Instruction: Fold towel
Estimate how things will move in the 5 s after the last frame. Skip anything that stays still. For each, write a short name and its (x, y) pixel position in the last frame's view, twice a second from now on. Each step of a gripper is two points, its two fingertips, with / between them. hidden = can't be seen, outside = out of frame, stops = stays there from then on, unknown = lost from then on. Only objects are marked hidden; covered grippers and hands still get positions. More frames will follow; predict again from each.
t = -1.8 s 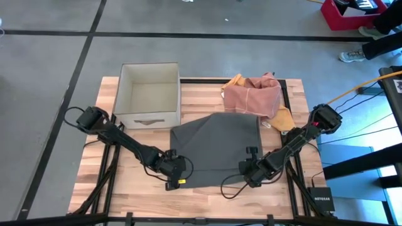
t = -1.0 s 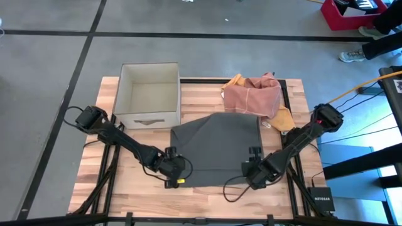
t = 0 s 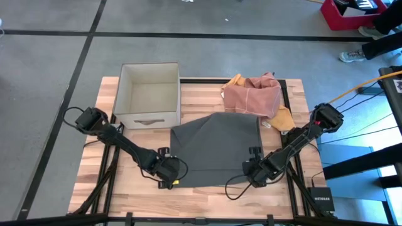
robot's left gripper: (172, 167)/(172, 172) (170, 165)/(170, 171) (170, 167)/(170, 168) (174, 170)/(174, 170) (175, 169)/(175, 169) (175, 169)/(175, 169) (172, 163)/(172, 163) (165, 134)/(165, 134) (162, 124)/(162, 124) (163, 109)/(163, 110) (165, 140)/(165, 140)
robot's right gripper: (250, 168)/(250, 166) (250, 167)/(250, 166) (250, 167)/(250, 165) (254, 168)/(253, 161) (255, 170)/(254, 165) (254, 168)/(254, 167) (256, 163)/(256, 163) (259, 150)/(259, 150) (260, 119)/(260, 119) (260, 112)/(260, 112) (261, 136)/(261, 136)

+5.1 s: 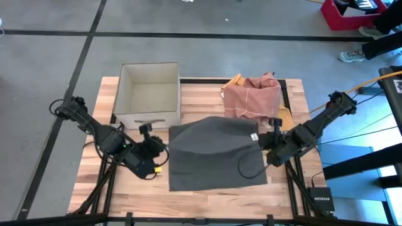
gray towel: (217, 154) (216, 156) (215, 157) (215, 157) (215, 158) (214, 158) (212, 158) stops
robot's left gripper: (167, 146)/(167, 146) (170, 170)/(170, 170) (169, 180)/(169, 180) (166, 178)/(166, 181) (175, 157)/(176, 164) (171, 135)/(174, 140) (162, 126)/(165, 131) (173, 144)/(175, 151) (176, 157)/(177, 163) (179, 152)/(180, 162) (174, 155)/(174, 165)
robot's right gripper: (262, 140)/(262, 140) (265, 162)/(265, 162) (267, 175)/(267, 175) (266, 178)/(265, 175) (254, 175)/(254, 167) (232, 181)/(230, 173) (238, 188)/(235, 182) (232, 183)/(230, 176) (241, 164)/(240, 157) (242, 155)/(242, 146) (247, 155)/(247, 144)

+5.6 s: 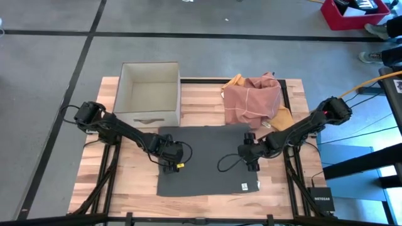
gray towel: (207, 161) (206, 161) (206, 160) (205, 160) (205, 159) (206, 155) (210, 147) (209, 148) (205, 162) (202, 168) (202, 166)
robot's left gripper: (175, 152)/(176, 161) (174, 152)/(175, 162) (170, 154)/(171, 163) (170, 154)/(170, 163) (169, 158)/(169, 160) (170, 153)/(170, 153) (163, 136)/(163, 136) (162, 156)/(162, 156) (162, 173)/(162, 173) (164, 152)/(165, 153) (180, 151)/(181, 158)
robot's right gripper: (243, 160)/(242, 149) (244, 161)/(243, 150) (244, 161)/(243, 150) (244, 161)/(243, 151) (244, 155)/(244, 154) (247, 151)/(247, 151) (250, 135)/(250, 135) (252, 149)/(252, 149) (251, 173)/(251, 173) (248, 156)/(249, 153) (257, 164)/(258, 155)

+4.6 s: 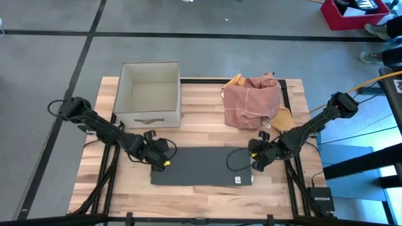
robot's left gripper: (162, 149)/(163, 153) (188, 152)/(189, 159) (201, 160)/(201, 166) (202, 162)/(201, 167) (205, 161)/(204, 166) (204, 161)/(204, 166) (205, 161)/(205, 166) (212, 162)/(212, 167) (212, 159)/(213, 164) (204, 162)/(203, 167) (206, 162)/(206, 167)
robot's right gripper: (250, 155)/(251, 150) (256, 167)/(258, 157) (252, 168)/(257, 162) (246, 165)/(251, 162) (243, 165)/(248, 162) (242, 164)/(247, 161) (243, 159)/(244, 158) (243, 159)/(243, 159) (230, 155)/(231, 155) (227, 153)/(227, 153) (226, 153)/(226, 152)

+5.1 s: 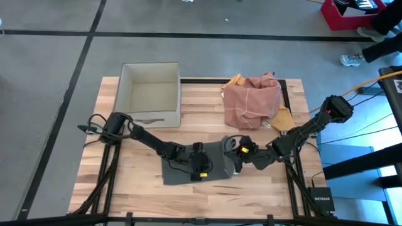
robot's left gripper: (209, 162)/(209, 167) (205, 162)/(205, 168) (196, 159)/(196, 164) (200, 158)/(201, 164) (178, 166)/(179, 171) (184, 163)/(186, 168) (182, 169)/(183, 175) (172, 168)/(173, 173) (176, 158)/(178, 163) (180, 156)/(181, 161) (177, 161)/(178, 166)
robot's right gripper: (224, 152)/(224, 152) (216, 150)/(217, 149) (216, 151)/(216, 151) (203, 154)/(203, 154) (203, 155)/(203, 154) (192, 160)/(192, 160) (190, 161)/(190, 161) (188, 166)/(190, 162) (188, 170)/(190, 164) (188, 173)/(189, 165) (189, 178)/(189, 170)

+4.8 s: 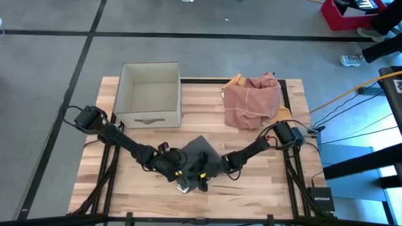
gray towel: (193, 164) (193, 165) (193, 166) (188, 171) (188, 171) (188, 171) (188, 171) (171, 168) (153, 164) (149, 164) (144, 164)
robot's left gripper: (177, 160)/(179, 165) (181, 168)/(182, 173) (175, 170)/(177, 175) (179, 171)/(180, 176) (178, 167)/(179, 172) (189, 165)/(190, 171) (196, 164)/(196, 170) (172, 156)/(175, 160) (153, 158)/(157, 161) (158, 164)/(160, 169) (147, 164)/(148, 169)
robot's right gripper: (190, 179)/(190, 172) (187, 152)/(190, 144) (190, 148)/(193, 142) (195, 163)/(196, 155) (199, 174)/(200, 166) (203, 175)/(203, 167) (221, 189)/(221, 179) (226, 185)/(228, 176) stops

